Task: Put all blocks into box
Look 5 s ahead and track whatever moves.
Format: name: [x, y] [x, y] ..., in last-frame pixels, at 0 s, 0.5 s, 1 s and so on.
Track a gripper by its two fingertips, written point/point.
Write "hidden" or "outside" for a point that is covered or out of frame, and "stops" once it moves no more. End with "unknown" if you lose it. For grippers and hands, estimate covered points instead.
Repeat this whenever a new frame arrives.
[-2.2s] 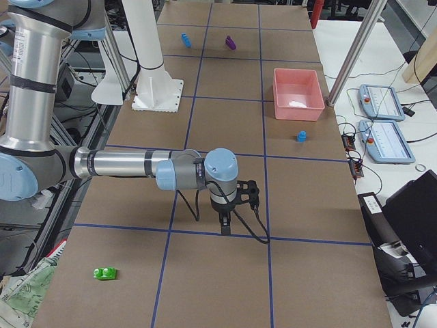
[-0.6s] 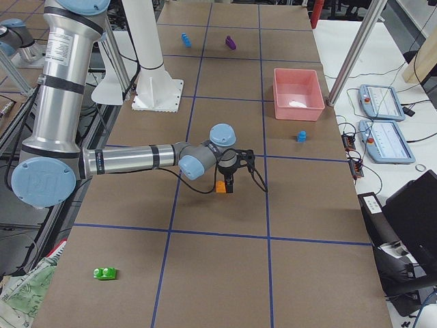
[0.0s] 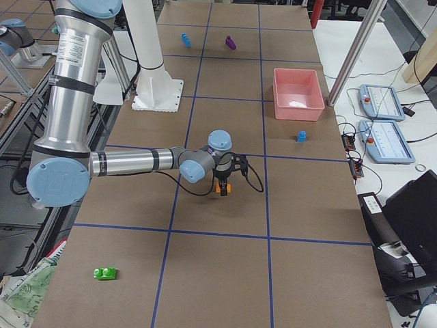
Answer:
orange block: [223, 188] [223, 188] [246, 157] [272, 122] [289, 100] stops
robot's left gripper: outside/[236, 1] outside/[236, 1] outside/[236, 1] outside/[237, 1] outside/[237, 1] outside/[237, 1] outside/[236, 1] outside outside/[245, 1] [247, 15]/[240, 18] [241, 28]/[233, 32]
robot's right gripper: [223, 178]/[225, 195] [222, 185]/[223, 192] [233, 171]/[234, 178] [268, 127]/[268, 132] [293, 92]/[292, 97] [297, 83]/[297, 87] [293, 89]/[293, 96] [298, 84]/[299, 94] [302, 86]/[305, 99] [290, 108]/[294, 122] [272, 122]/[276, 137]

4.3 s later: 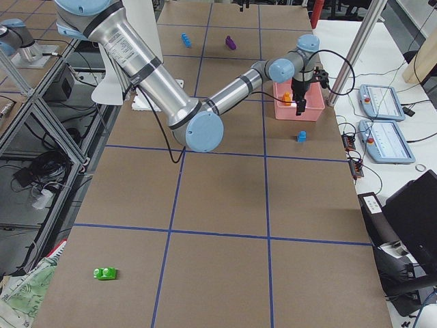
purple block: [231, 43] [231, 43] [231, 43] [231, 43] [231, 43] [231, 44] [237, 45] [247, 46] [261, 51] [280, 60] [298, 69]
robot's left gripper: [248, 9]/[242, 12] [243, 24]/[235, 28] [239, 34]/[230, 38] [236, 38]/[228, 41] [234, 41]/[226, 44] [232, 43]/[228, 44] [234, 41]/[231, 43] [244, 43]/[243, 45] [262, 52]/[262, 55] [286, 60]/[286, 63] [297, 66]/[297, 69]
robot's right gripper: [296, 98]/[300, 112] [276, 119]/[281, 134] [270, 125]/[273, 140] [269, 126]/[273, 141] [269, 126]/[273, 142] [269, 126]/[273, 141] [269, 126]/[273, 142] [269, 126]/[273, 141] [269, 126]/[273, 141] [261, 133]/[265, 149] [262, 137]/[267, 153]

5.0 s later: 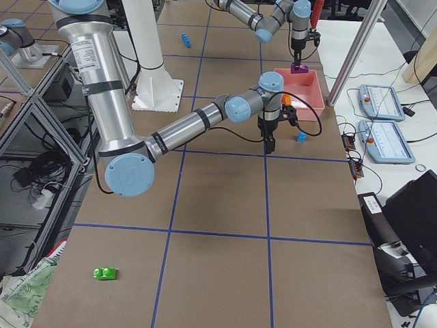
purple block: [299, 69] hidden hidden hidden hidden [291, 94] stops
small blue block: [301, 137] [301, 137] [301, 137] [301, 137] [301, 137] [301, 137] [311, 123] [321, 109] [309, 105] [292, 104] [292, 104]
robot's left gripper: [297, 66]/[297, 69] [293, 72]/[293, 78] [295, 66]/[294, 76] [295, 46]/[292, 54] [286, 25]/[281, 31] [278, 16]/[273, 21] [277, 16]/[271, 21] [266, 11]/[261, 16] [252, 5]/[247, 10] [249, 4]/[245, 9] [248, 5]/[244, 9]
robot's right gripper: [262, 137]/[267, 153] [275, 136]/[280, 151] [292, 127]/[297, 142] [307, 121]/[312, 135] [305, 124]/[309, 138] [299, 129]/[302, 141] [306, 133]/[306, 138] [321, 111]/[321, 116] [312, 88]/[310, 92] [302, 85]/[299, 91] [303, 80]/[300, 91]

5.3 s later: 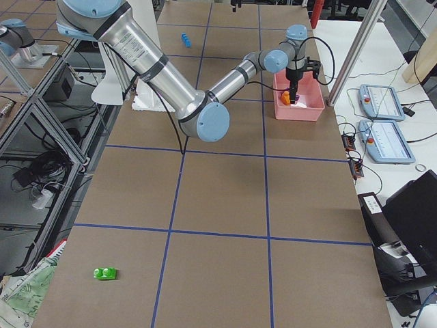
long blue block: [186, 40] [186, 40] [186, 40] [186, 40] [186, 40] [186, 40] [187, 39] [188, 38] [201, 36] [217, 33] [241, 38]
robot's left gripper: [242, 9]/[237, 13] [227, 18]/[219, 22] [212, 28]/[203, 32] [201, 33]/[191, 37] [194, 37]/[184, 41] [191, 39]/[182, 43] [188, 42]/[185, 43] [190, 40]/[187, 41] [198, 36]/[196, 37] [218, 32]/[216, 33] [242, 36]/[241, 37]
robot's right gripper: [296, 89]/[295, 101] [279, 106]/[278, 120] [264, 114]/[265, 128] [250, 131]/[252, 146] [244, 137]/[247, 153] [243, 139]/[245, 156] [243, 140]/[245, 157] [243, 141]/[245, 157] [242, 142]/[244, 159] [235, 152]/[238, 170] [218, 172]/[221, 193]

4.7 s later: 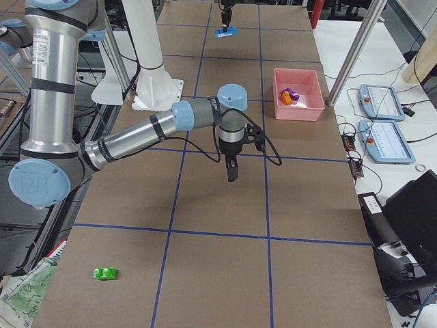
long blue block: [225, 32] [255, 44] [283, 55] [293, 71] [299, 82] stops
green block: [104, 273] [104, 273] [104, 273] [104, 273] [104, 273] [104, 273] [104, 273] [104, 273] [104, 273] [114, 272] [124, 271]
robot's left gripper: [228, 33]/[227, 34] [255, 41]/[255, 41] [281, 53]/[282, 55] [301, 65]/[303, 68] [300, 68]/[302, 73] [283, 53]/[284, 61] [266, 40]/[262, 46] [261, 36]/[256, 42] stops
robot's right gripper: [228, 162]/[231, 182] [209, 180]/[212, 202] [195, 196]/[197, 218] [184, 203]/[185, 226] [179, 206]/[180, 229] [161, 218]/[160, 242] [132, 239]/[129, 264] [112, 255]/[108, 280] [106, 262]/[102, 283] [110, 270]/[109, 278] [122, 269]/[121, 277]

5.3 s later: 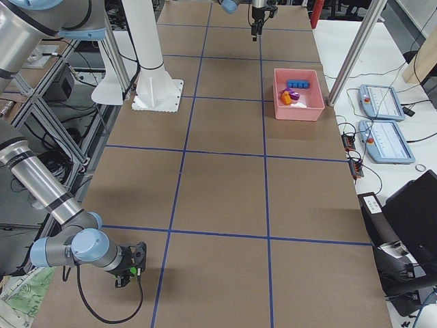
green block: [130, 271] [145, 259] [167, 243] [203, 219] [240, 194] [270, 161] [286, 132] [291, 117] [296, 103] [299, 96] [298, 102]
robot's left gripper: [260, 37]/[255, 43] [260, 37]/[255, 43] [260, 36]/[255, 42] [262, 25]/[257, 32] [262, 9]/[258, 16] outside/[256, 1] outside stops
robot's right gripper: [132, 268]/[131, 276] [142, 262]/[142, 270] [165, 243]/[165, 251] [209, 221]/[210, 229] [253, 193]/[254, 201] [278, 156]/[279, 163] [294, 126]/[296, 132] [304, 94]/[305, 99] [307, 89]/[307, 92] [301, 92]/[302, 96] [301, 89]/[301, 99]

